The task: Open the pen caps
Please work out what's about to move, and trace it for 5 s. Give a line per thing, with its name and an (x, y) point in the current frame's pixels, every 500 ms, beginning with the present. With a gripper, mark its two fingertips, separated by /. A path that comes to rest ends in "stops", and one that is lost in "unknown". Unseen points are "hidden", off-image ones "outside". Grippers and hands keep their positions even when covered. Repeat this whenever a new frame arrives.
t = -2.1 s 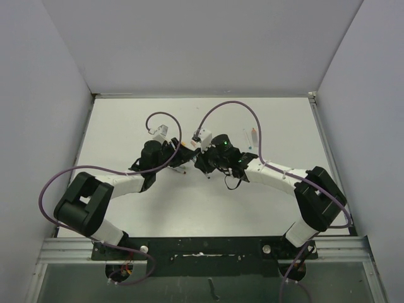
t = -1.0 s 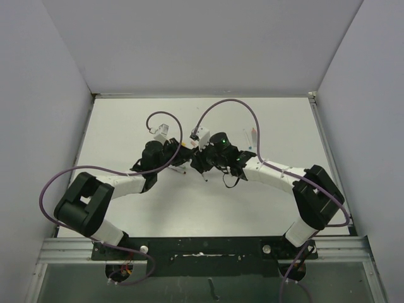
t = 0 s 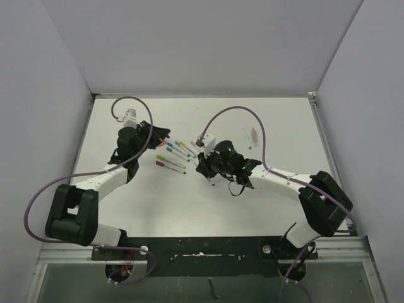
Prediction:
white pen with dark blue tip: (206, 175) (223, 159) (235, 144) (238, 145) (238, 146) (239, 142) stops
dark blue pen cap: (169, 136) (155, 137) (149, 143) (148, 150) (150, 151) stops
robot's left gripper: (169, 131)/(170, 130) (152, 128)/(153, 127) (147, 139)/(148, 138) (146, 147)/(148, 146) (147, 148)/(150, 146) (142, 148)/(149, 144) (130, 137)/(138, 132) (134, 149)/(142, 144) (140, 156)/(150, 149) (142, 158)/(155, 149) (143, 158)/(155, 149)
robot's right gripper: (197, 169)/(199, 167) (216, 149)/(219, 148) (231, 137)/(234, 136) (233, 137)/(235, 137) (232, 140)/(235, 139) (236, 137)/(238, 136) (237, 136)/(239, 135) (233, 135)/(245, 133) (216, 148)/(228, 145) (218, 155)/(230, 153) (218, 156)/(229, 154)

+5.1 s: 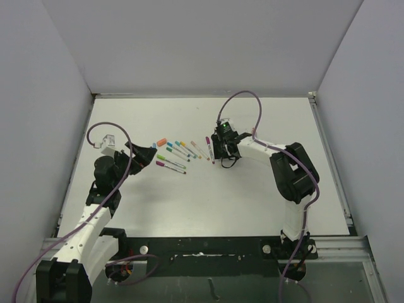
white pen with orange tip: (222, 155) (222, 155) (218, 156) (214, 157) (204, 162) (200, 164) (200, 164) (199, 165) (199, 164) (209, 157) (220, 150)
small orange pen cap: hidden hidden hidden (208, 149) (196, 153) (194, 155) (194, 155) (193, 155) (193, 155) (178, 153) (163, 151)
robot's left gripper: (143, 157)/(155, 149) (144, 156)/(156, 148) (157, 159)/(169, 151) (175, 157)/(187, 150) (185, 155)/(195, 150) (189, 151)/(195, 149) (191, 149)/(193, 149) (194, 150)/(195, 149) (192, 149)/(194, 149) (162, 130)/(163, 130) (147, 134)/(148, 133)
robot's right gripper: (218, 156)/(228, 155) (219, 156)/(226, 155) (222, 154)/(224, 154) (214, 159)/(216, 158) (199, 164)/(201, 163) (195, 164)/(197, 163) (195, 164)/(197, 163) (193, 166)/(198, 161) (194, 163)/(196, 161) (199, 168)/(201, 166) (221, 147)/(224, 146)

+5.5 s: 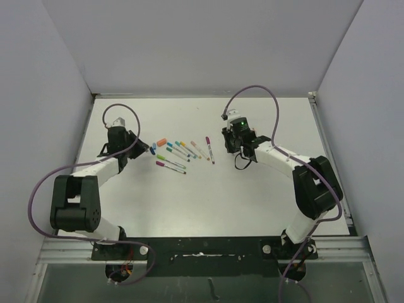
robot's left gripper: (146, 147)/(147, 146) (147, 155)/(148, 154) (146, 154)/(150, 151) (136, 148)/(146, 141) (126, 139)/(138, 131) (129, 145)/(141, 137) (137, 150)/(149, 140) (138, 149)/(150, 140) (138, 148)/(150, 139) (143, 150)/(155, 141) (169, 155)/(182, 148)
robot's right gripper: (227, 145)/(230, 144) (227, 143)/(230, 142) (226, 144)/(229, 143) (228, 141)/(230, 141) (230, 139)/(233, 139) (225, 139)/(235, 136) (206, 148)/(217, 143) (207, 150)/(216, 146) (207, 151)/(215, 148) (210, 149)/(213, 148) (213, 149)/(215, 148)

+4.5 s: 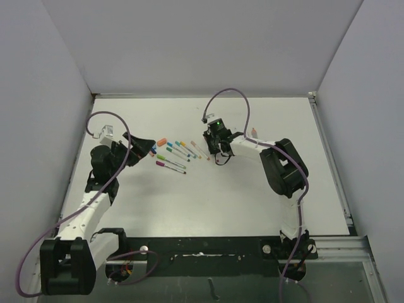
white pen with magenta tip: (211, 151) (213, 152) (206, 157) (201, 161) (200, 161) (200, 162) (200, 163) (205, 170) (218, 157) (227, 147) (226, 147)
magenta pen cap: hidden (206, 141) (199, 146) (194, 151) (193, 151) (193, 151) (194, 151) (174, 139) (156, 141) (147, 151) (146, 156)
robot's left gripper: (143, 150)/(154, 141) (169, 155)/(182, 149) (181, 151)/(194, 145) (185, 149)/(194, 145) (190, 147)/(193, 146) (192, 146)/(193, 146) (194, 147)/(195, 146) (182, 140)/(183, 140) (152, 134)/(153, 133) (145, 148)/(147, 147) (145, 156)/(146, 155)
robot's right gripper: (210, 149)/(213, 148) (213, 150)/(215, 149) (200, 157)/(202, 156) (196, 159)/(197, 158) (194, 160)/(196, 158) (192, 162)/(198, 157) (193, 158)/(195, 156) (193, 159)/(195, 157) (212, 153)/(215, 151) (221, 143)/(224, 142) (222, 143)/(224, 142)

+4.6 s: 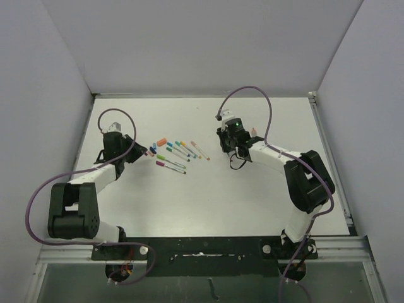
robot's left gripper: (144, 150)/(145, 149) (145, 156)/(146, 155) (145, 159)/(147, 157) (138, 158)/(145, 152) (130, 149)/(141, 141) (134, 153)/(144, 144) (136, 155)/(146, 146) (136, 154)/(146, 146) (137, 154)/(146, 145) (142, 156)/(152, 147) (158, 155)/(170, 148)
robot's right gripper: (222, 145)/(224, 144) (221, 142)/(223, 141) (220, 140)/(223, 139) (221, 142)/(223, 141) (221, 140)/(225, 138) (211, 144)/(220, 139) (200, 150)/(209, 144) (199, 149)/(208, 144) (200, 152)/(207, 147) (203, 151)/(207, 148) (206, 153)/(209, 151)

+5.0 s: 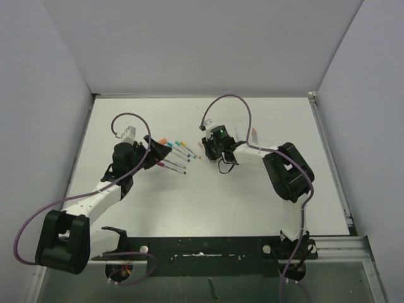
white pen with peach tip: (206, 153) (202, 152) (197, 156) (195, 158) (194, 158) (194, 160) (194, 160) (202, 155) (209, 150) (216, 145) (216, 145)
peach pen cap: (201, 145) (194, 143) (190, 148) (187, 150) (187, 150) (187, 150) (188, 150) (173, 150) (157, 149) (144, 150) (145, 159)
robot's left gripper: (159, 155)/(170, 148) (171, 152)/(182, 145) (177, 151)/(186, 145) (181, 149)/(186, 145) (184, 146)/(185, 145) (187, 147)/(188, 146) (187, 147)/(188, 146) (161, 130)/(161, 129) (151, 137)/(152, 136) (143, 147)/(144, 146) (144, 157)/(145, 156)
robot's right gripper: (207, 154)/(209, 152) (201, 154)/(204, 152) (193, 159)/(195, 157) (190, 160)/(192, 159) (189, 161)/(191, 159) (186, 163)/(192, 157) (189, 160)/(191, 158) (197, 171)/(199, 169) (207, 144)/(210, 142) (215, 145)/(217, 144) (215, 146)/(219, 144)

